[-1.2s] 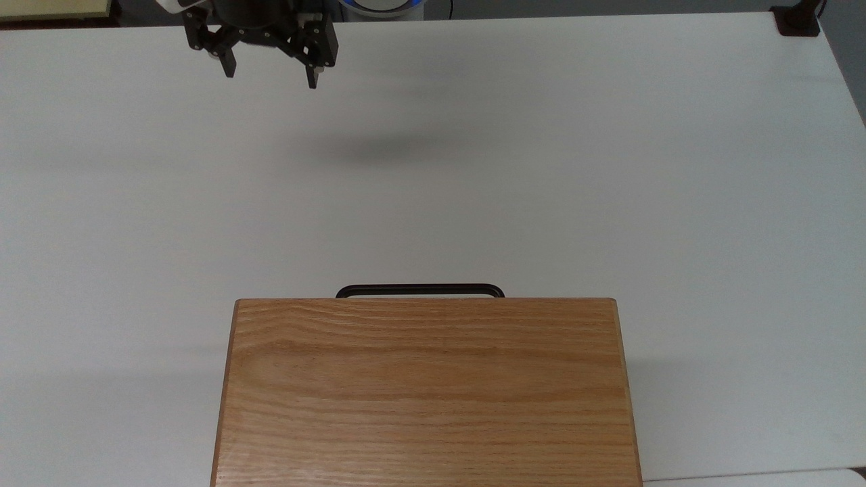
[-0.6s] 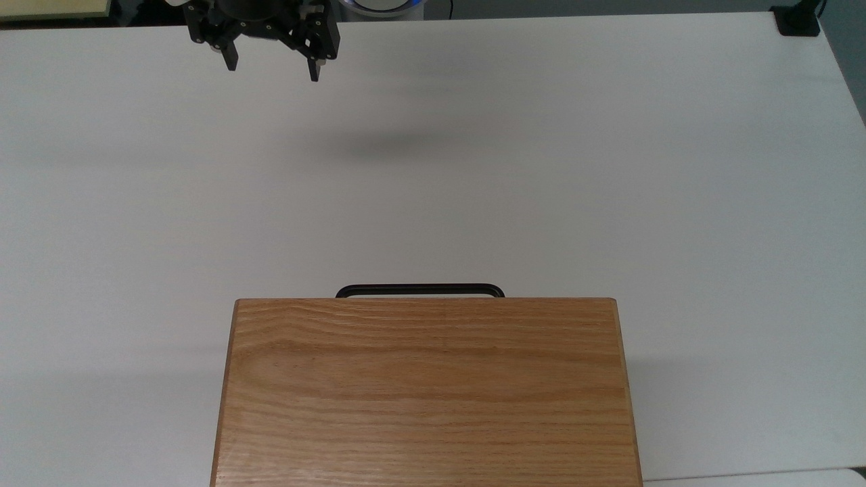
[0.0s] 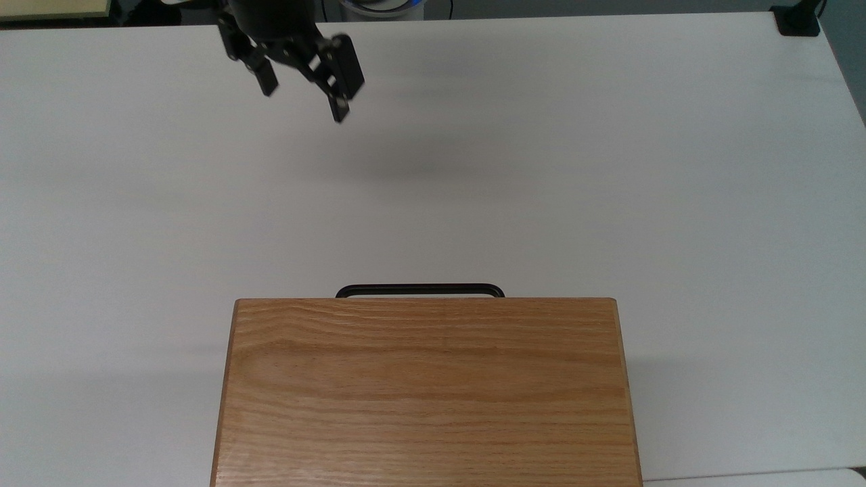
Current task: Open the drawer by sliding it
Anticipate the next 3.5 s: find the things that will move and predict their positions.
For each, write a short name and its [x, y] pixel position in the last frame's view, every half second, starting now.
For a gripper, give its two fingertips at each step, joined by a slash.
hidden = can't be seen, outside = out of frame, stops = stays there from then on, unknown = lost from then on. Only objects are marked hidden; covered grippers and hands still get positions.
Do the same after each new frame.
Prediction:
wooden drawer with black handle: [425, 417] [425, 417] [425, 417] [425, 417] [425, 417] [424, 389] [419, 311] [416, 229]
gripper: [276, 92]/[340, 114] [356, 167]/[375, 207] [397, 227]/[404, 255] [388, 272]/[390, 298] [390, 284]/[392, 296] [389, 281]/[390, 288] [382, 190]/[385, 196] [376, 104]/[380, 110]

